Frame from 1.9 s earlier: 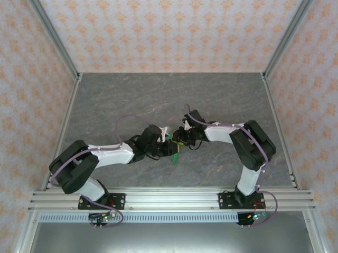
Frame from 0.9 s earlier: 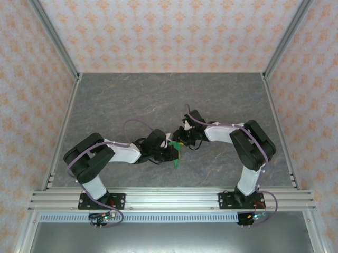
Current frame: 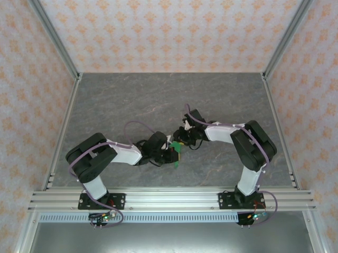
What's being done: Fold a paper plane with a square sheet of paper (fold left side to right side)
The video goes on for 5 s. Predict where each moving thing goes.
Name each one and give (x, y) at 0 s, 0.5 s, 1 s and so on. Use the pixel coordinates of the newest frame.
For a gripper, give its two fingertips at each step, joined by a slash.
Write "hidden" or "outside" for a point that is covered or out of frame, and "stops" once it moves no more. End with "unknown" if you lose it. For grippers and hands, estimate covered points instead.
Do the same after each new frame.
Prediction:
robot's right gripper: (174, 140)/(178, 142) (179, 141)/(180, 141) (175, 149)/(176, 149) (174, 146)/(175, 146) (177, 140)/(177, 140) (176, 139)/(177, 139) (177, 133)/(178, 133) (177, 130)/(178, 130) (182, 127)/(182, 127) (173, 142)/(174, 142) (174, 132)/(174, 132)

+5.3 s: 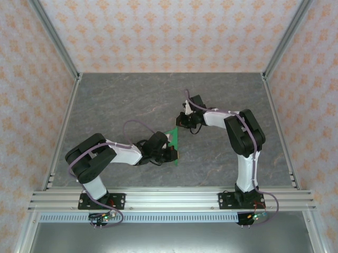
robot's left gripper: (177, 157)/(177, 157) (177, 157)/(177, 157) (175, 158)/(175, 158) (177, 158)/(177, 158) (177, 161)/(177, 161) (177, 161)/(177, 161) (177, 163)/(177, 163) (176, 165)/(176, 165) (176, 165)/(176, 165) (178, 158)/(178, 158) (178, 159)/(178, 159)
robot's right gripper: (176, 124)/(177, 124) (178, 133)/(178, 133) (172, 141)/(173, 142) stops

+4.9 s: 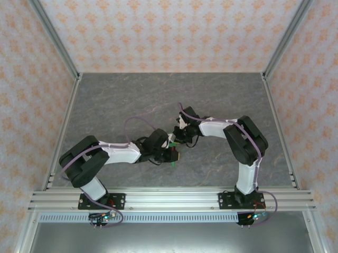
green folded paper plane: (171, 147) (171, 146) (171, 146) (171, 146) (172, 146) (172, 147) (175, 146) (176, 146) (176, 147) (176, 147) (176, 143)
robot's left gripper: (178, 159)/(178, 159) (174, 165)/(174, 165) (168, 157)/(170, 157) (135, 139)/(144, 137) (128, 138)/(138, 136) (126, 139)/(137, 136) (126, 139)/(137, 136) (129, 136)/(141, 134) (131, 137)/(145, 135) stops
robot's right gripper: (172, 141)/(173, 142) (172, 141)/(172, 142) (174, 135)/(179, 135) (172, 139)/(182, 138) (171, 144)/(177, 143) (172, 138)/(172, 138) (179, 145)/(182, 145) (177, 146)/(185, 144) (176, 155)/(183, 152) (177, 154)/(182, 152) (178, 153)/(179, 153)

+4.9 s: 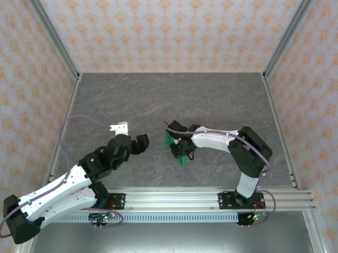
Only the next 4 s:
green folded paper plane: (176, 148) (179, 124) (180, 121) stops
robot's left gripper: (130, 137)/(145, 135) (132, 132)/(147, 132) (133, 132)/(150, 133) (132, 132)/(149, 132) (116, 122)/(135, 118) (88, 121)/(108, 113) (94, 125)/(113, 121) (99, 122)/(118, 119) (99, 119)/(118, 117)
robot's right gripper: (177, 154)/(180, 153) (179, 126)/(179, 126) (181, 127)/(181, 127) (179, 128)/(182, 128) (183, 119)/(193, 118) (228, 115)/(249, 118) (231, 122)/(250, 127) (229, 117)/(247, 121) (229, 116)/(246, 120)

